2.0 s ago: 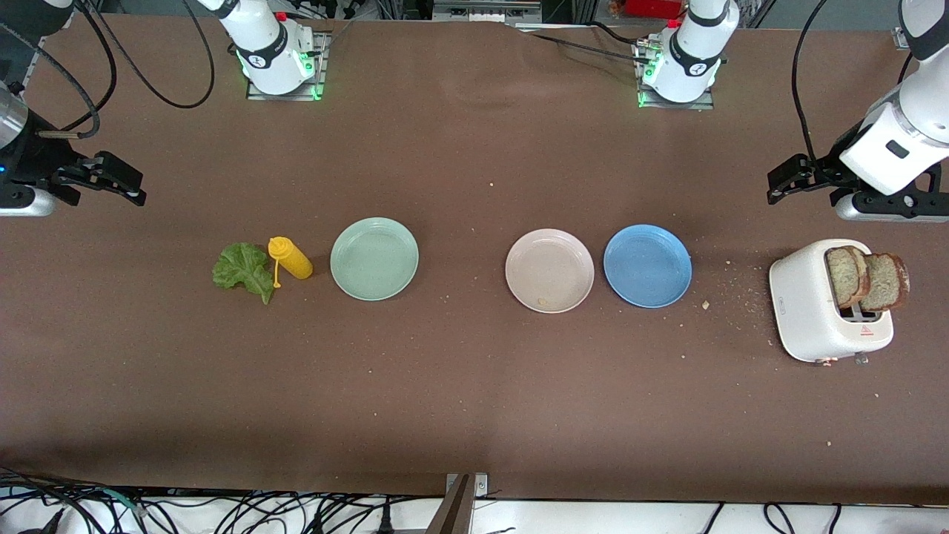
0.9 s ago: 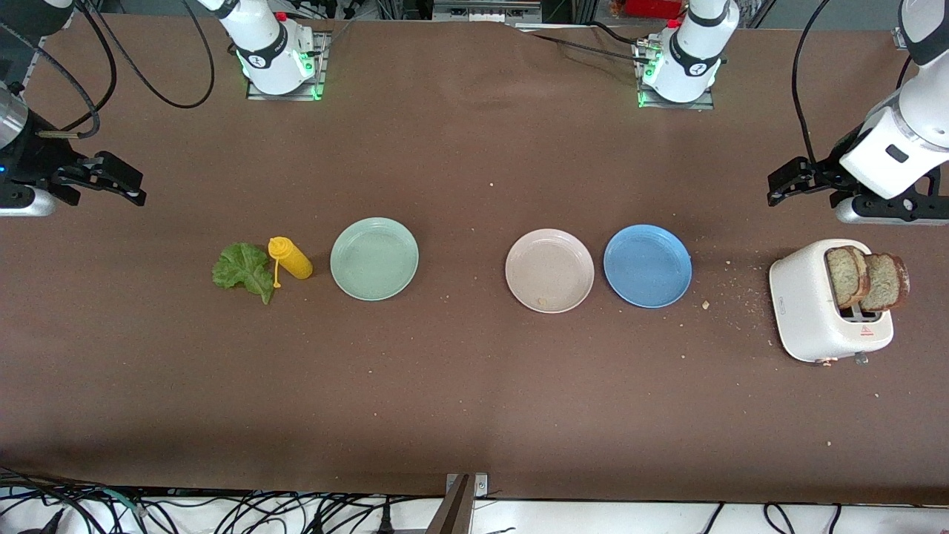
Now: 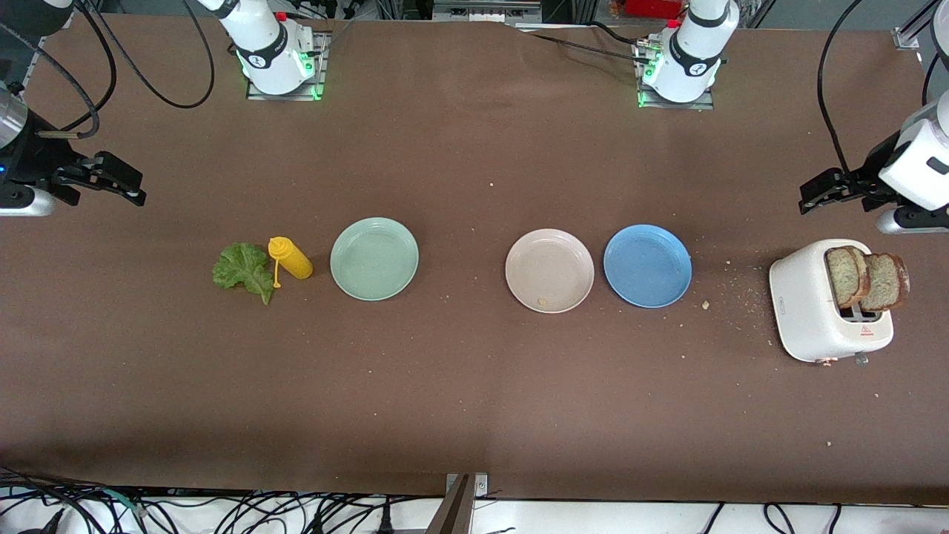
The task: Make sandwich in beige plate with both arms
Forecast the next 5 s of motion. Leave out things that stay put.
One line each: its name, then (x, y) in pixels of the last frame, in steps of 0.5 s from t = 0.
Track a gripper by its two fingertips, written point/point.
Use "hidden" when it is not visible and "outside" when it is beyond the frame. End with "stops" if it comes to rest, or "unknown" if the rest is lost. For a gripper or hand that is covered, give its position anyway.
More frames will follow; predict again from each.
slice of brown bread: (842, 277) (842, 277) (842, 277) (842, 277) (842, 277) (844, 277) (852, 273) (859, 269) (829, 270) (767, 274) (663, 262)
robot's left gripper: (804, 208)/(862, 205) (856, 222)/(916, 212) (856, 242)/(912, 232) (867, 259)/(922, 250) (856, 270)/(907, 262) (842, 275)/(886, 269) (839, 271)/(854, 269) (856, 267)/(862, 267) (886, 246)/(890, 245) (782, 255)/(787, 256) (676, 253)/(679, 253)

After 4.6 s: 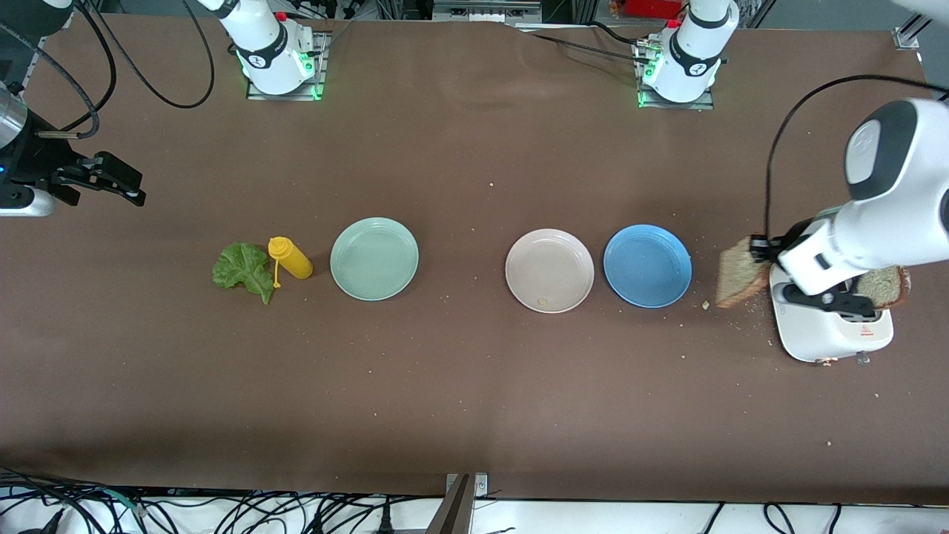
slice of brown bread: (743, 273) (649, 261) (594, 260) (565, 264) (554, 268) stops
robot's left gripper: (755, 256)/(760, 257) (659, 250)/(662, 251) (600, 252)/(602, 252) (586, 266)/(588, 267) (567, 263)/(570, 265) (571, 262)/(586, 272) (598, 262)/(620, 280) (670, 280)/(702, 301) (765, 270)/(815, 292) (807, 249)/(869, 268) (801, 232)/(863, 245)
robot's right gripper: (79, 200)/(140, 201) (79, 200)/(140, 201) (79, 200)/(139, 201) (77, 200)/(138, 201) (79, 202)/(139, 203) (77, 204)/(136, 206) (86, 211)/(145, 211) (93, 224)/(151, 206) (98, 235)/(147, 202) (140, 236)/(175, 196) (162, 257)/(182, 212)

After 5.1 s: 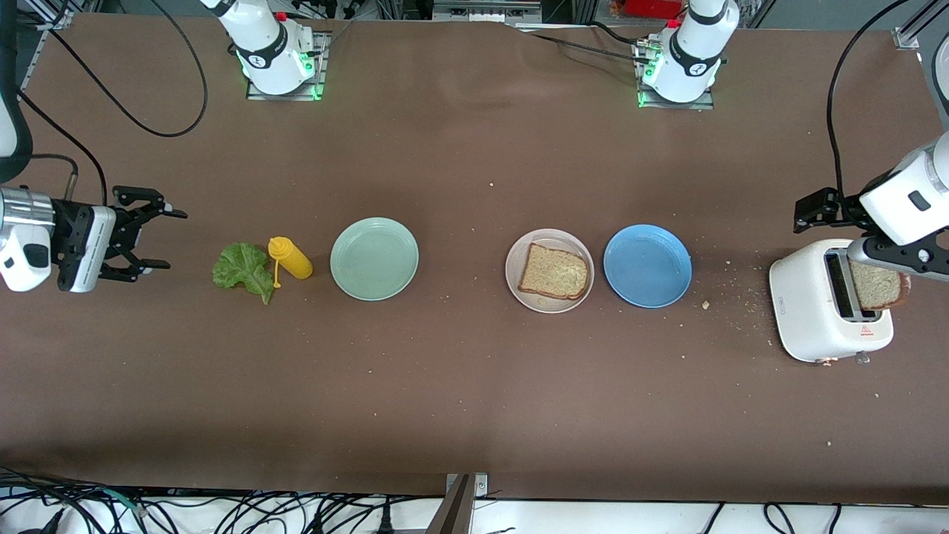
yellow mustard bottle: (291, 258) (291, 258) (291, 258) (291, 258) (291, 258) (291, 258) (291, 258) (292, 258) (292, 269) (306, 282) (357, 284)
robot's left gripper: (799, 227)/(860, 241) (798, 215)/(856, 224) (805, 209)/(862, 217) stops
robot's right gripper: (168, 262)/(184, 216) (213, 274)/(217, 227) (232, 284)/(231, 240) (250, 280)/(250, 239) (261, 280)/(262, 241) (277, 280)/(279, 241) (290, 279)/(291, 241) (305, 269)/(305, 247) (306, 268)/(306, 262) (316, 283)/(316, 277) (363, 276)/(364, 271)

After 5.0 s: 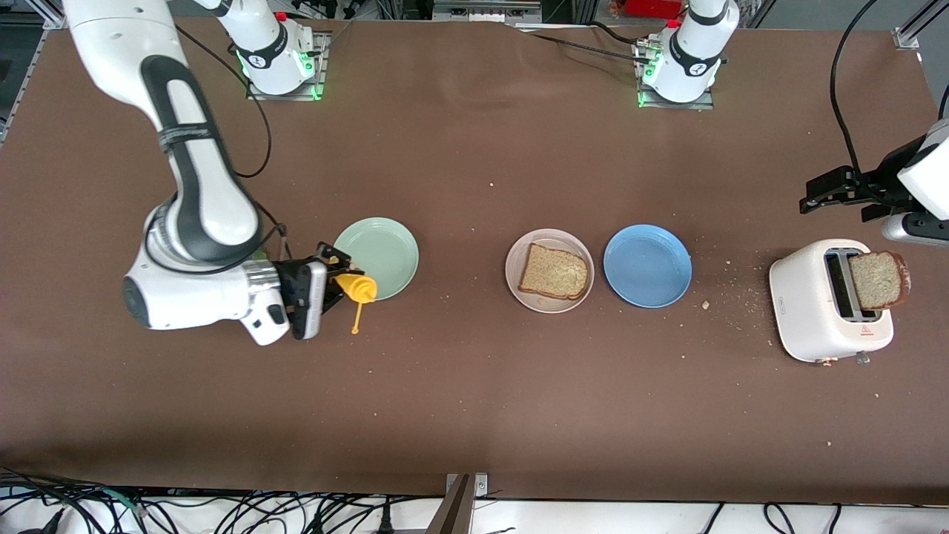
yellow mustard bottle: (353, 285) (410, 277) (438, 265) (466, 252) (481, 250) (495, 248) (494, 259) (486, 279) stops
robot's right gripper: (359, 277)/(360, 272) (402, 269)/(404, 263) (432, 257)/(434, 252) (456, 256)/(457, 252) (473, 261)/(473, 257) (488, 260)/(487, 257) (487, 269)/(485, 266) (480, 293)/(478, 290) (482, 296)/(480, 292) (491, 280)/(489, 277) (486, 279)/(488, 275)

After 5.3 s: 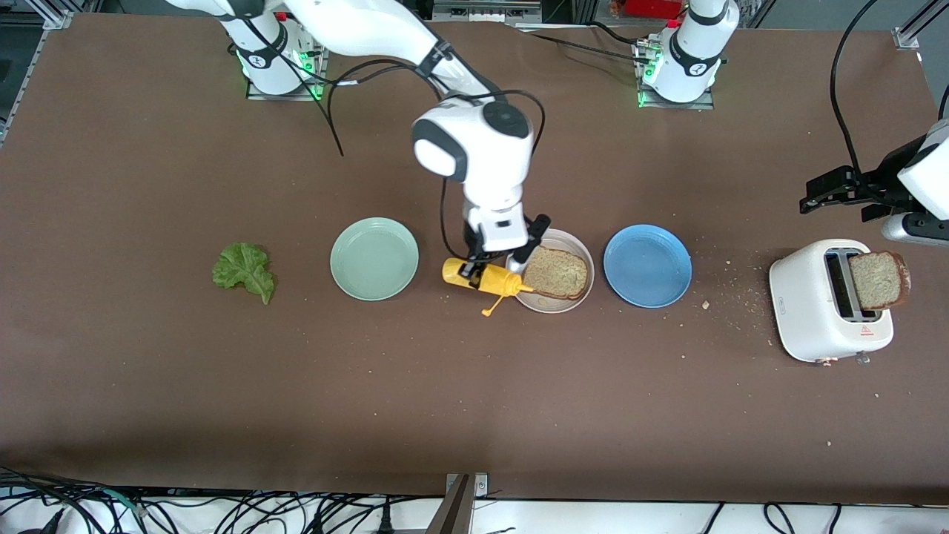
yellow mustard bottle: (482, 277) (450, 277) (350, 233) (293, 230) (292, 237) (295, 244) (301, 252) stops
robot's left gripper: (803, 207)/(861, 215) (803, 207)/(861, 215) (803, 207)/(861, 215) (803, 207)/(861, 215) (803, 206)/(860, 214) (803, 205)/(860, 214) (802, 203)/(859, 211) (806, 203)/(863, 211) (817, 204)/(873, 211) stops
robot's right gripper: (473, 286)/(477, 282) (440, 272)/(445, 267) (361, 228)/(362, 221) (304, 229)/(303, 221) (304, 239)/(302, 232) (309, 247)/(307, 241) (315, 253)/(313, 247) (293, 281)/(285, 252) (219, 297)/(221, 253) (184, 291)/(212, 260) (202, 277)/(241, 266)

